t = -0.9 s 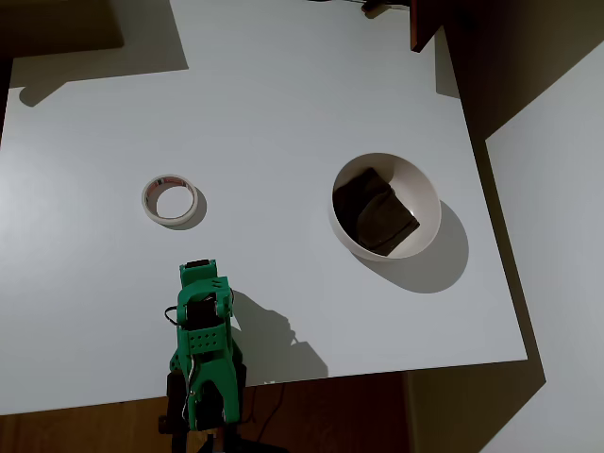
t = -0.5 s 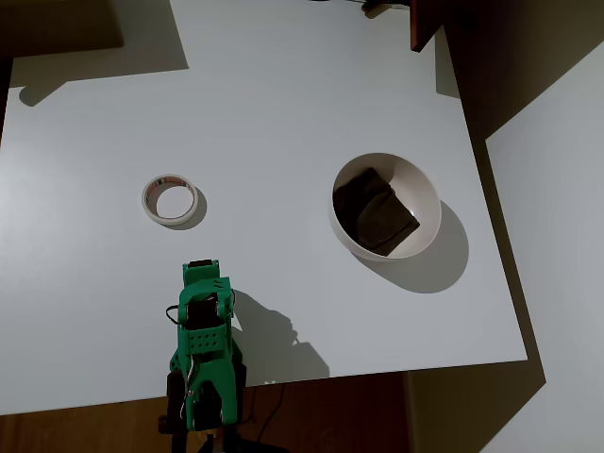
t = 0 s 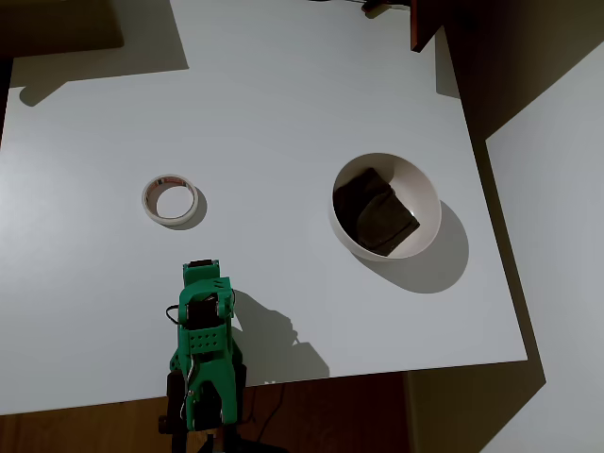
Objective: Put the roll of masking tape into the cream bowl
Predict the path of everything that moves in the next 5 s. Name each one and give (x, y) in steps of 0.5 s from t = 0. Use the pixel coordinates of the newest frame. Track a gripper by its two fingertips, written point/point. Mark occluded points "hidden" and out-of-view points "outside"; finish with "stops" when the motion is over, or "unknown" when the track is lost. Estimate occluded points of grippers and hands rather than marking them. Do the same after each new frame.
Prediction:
roll of masking tape: (170, 200) (170, 200) (170, 200) (170, 200) (170, 200) (170, 200) (169, 197) (164, 185) (213, 181) (313, 185) (379, 183)
gripper: (204, 268)/(204, 268) (201, 251)/(201, 250) (182, 230)/(181, 208) (188, 223)/(188, 200) (185, 223)/(184, 201) (177, 233)/(175, 215) (175, 227)/(175, 224) (171, 210)/(171, 207) (204, 211)/(205, 207) (307, 205)/(310, 202) (374, 194)/(377, 192)

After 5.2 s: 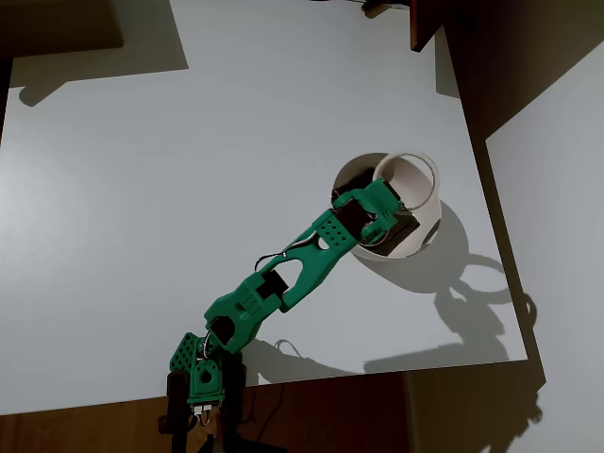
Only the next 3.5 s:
roll of masking tape: (406, 182) (396, 192) (386, 203) stops
gripper: (388, 198)/(391, 196) (378, 211)/(381, 209) (381, 209)/(402, 198) (337, 170)/(337, 170) (203, 182)/(203, 182) (197, 236)/(197, 236) (200, 260)/(200, 260) (202, 269)/(202, 269)

